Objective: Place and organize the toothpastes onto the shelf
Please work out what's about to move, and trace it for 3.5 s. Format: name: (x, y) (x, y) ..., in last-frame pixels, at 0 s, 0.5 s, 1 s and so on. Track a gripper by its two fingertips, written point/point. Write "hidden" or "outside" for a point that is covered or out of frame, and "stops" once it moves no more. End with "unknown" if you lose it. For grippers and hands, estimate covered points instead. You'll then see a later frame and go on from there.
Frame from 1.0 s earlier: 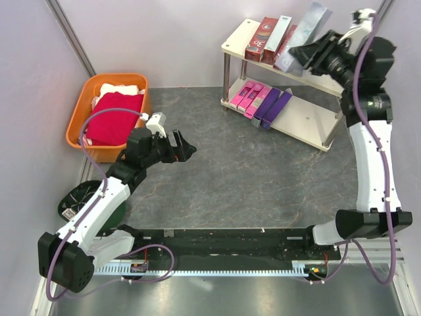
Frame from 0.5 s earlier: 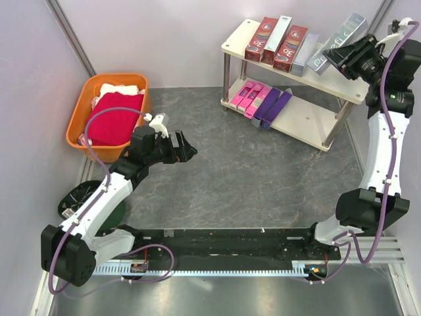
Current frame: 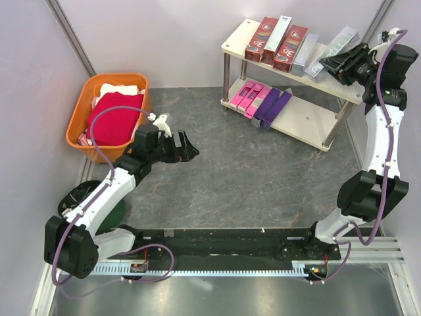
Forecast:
silver toothpaste box: (332, 53) (323, 58) (318, 56) stops
robot's left gripper: (180, 153)/(198, 152) (181, 153)/(199, 152) (182, 154)/(200, 152) (182, 150)/(199, 150) (179, 152)/(196, 153) (179, 153)/(196, 153) (177, 153)/(194, 153) (172, 151)/(190, 151)
robot's right gripper: (322, 61)/(326, 67) (317, 56)/(326, 68) (320, 60)/(332, 73) (284, 87)/(299, 93) (269, 144)/(285, 148) (270, 163)/(287, 166) (271, 159)/(288, 163) (268, 154)/(286, 157)

